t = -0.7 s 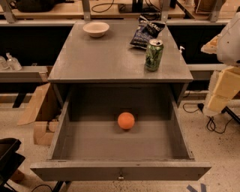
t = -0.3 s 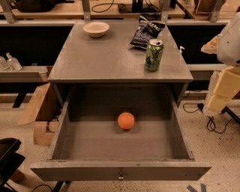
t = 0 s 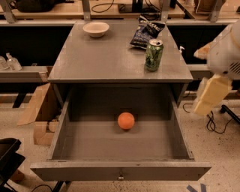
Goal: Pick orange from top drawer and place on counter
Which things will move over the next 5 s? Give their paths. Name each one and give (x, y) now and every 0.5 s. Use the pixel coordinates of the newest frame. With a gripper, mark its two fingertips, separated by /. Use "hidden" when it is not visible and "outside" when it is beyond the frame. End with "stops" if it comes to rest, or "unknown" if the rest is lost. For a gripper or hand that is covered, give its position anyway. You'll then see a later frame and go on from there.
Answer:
robot gripper: (195, 116)/(195, 55) (166, 122)/(176, 71) (151, 122)/(166, 76) (141, 125)/(157, 82) (127, 139)/(142, 97) (120, 139)/(134, 101) (114, 140)/(127, 104) (115, 131)/(123, 108) (116, 128)/(122, 111) (116, 128)/(122, 112) (114, 129)/(120, 112)

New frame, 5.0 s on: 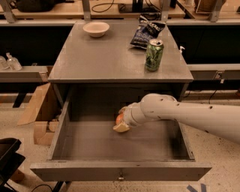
orange: (125, 121) (124, 110) (122, 89) (116, 64) (100, 43) (87, 41) (85, 45) (88, 52) (90, 54) (90, 54) (84, 54)
robot gripper: (114, 129)/(120, 112) (114, 118)/(118, 101) (112, 98)/(115, 79) (104, 73)/(107, 54) (87, 49)/(92, 31) (73, 45)/(81, 30) (72, 48)/(79, 37) (76, 52)/(82, 45) (78, 54)/(84, 47) (78, 54)/(84, 47) (76, 58)/(89, 44)

